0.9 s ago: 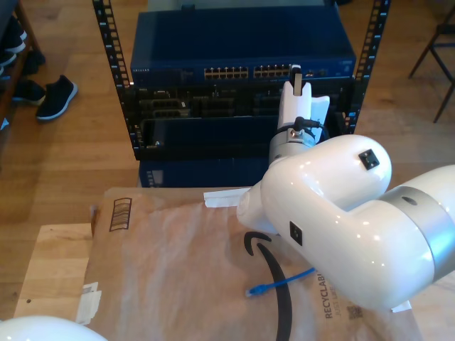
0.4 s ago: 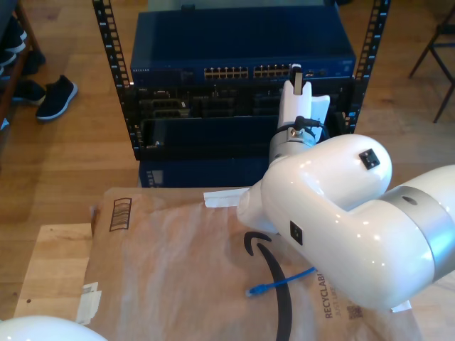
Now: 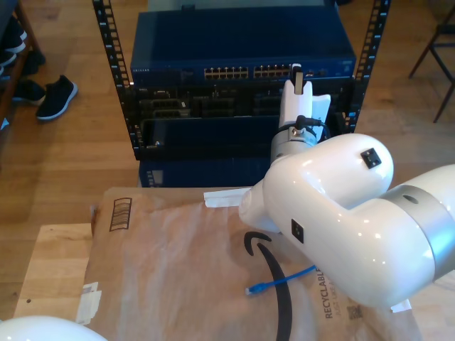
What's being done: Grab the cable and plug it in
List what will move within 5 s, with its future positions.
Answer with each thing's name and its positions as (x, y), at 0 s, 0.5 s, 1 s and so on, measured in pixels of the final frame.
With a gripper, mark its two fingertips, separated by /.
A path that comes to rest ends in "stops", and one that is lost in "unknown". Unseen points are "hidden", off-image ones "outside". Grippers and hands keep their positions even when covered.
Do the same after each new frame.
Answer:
robot's right gripper: (297, 70)/(297, 75) (293, 67)/(292, 77) (293, 70)/(292, 81) (297, 74)/(296, 85) (300, 75)/(299, 86) (301, 76)/(301, 85) (303, 82)/(302, 87) (301, 79)/(301, 82) (298, 77)/(298, 80) (295, 75)/(294, 87) (307, 91)/(307, 108)

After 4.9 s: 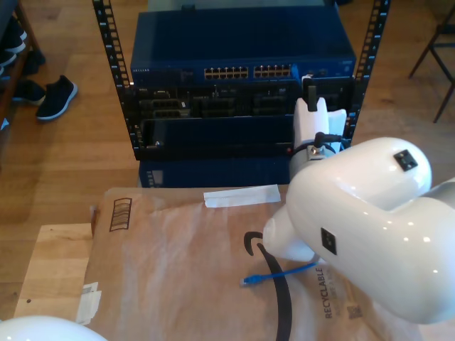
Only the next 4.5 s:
robot's right gripper: (307, 85)/(306, 101) (317, 100)/(319, 125) (367, 99)/(382, 128) outside outside outside outside outside outside outside

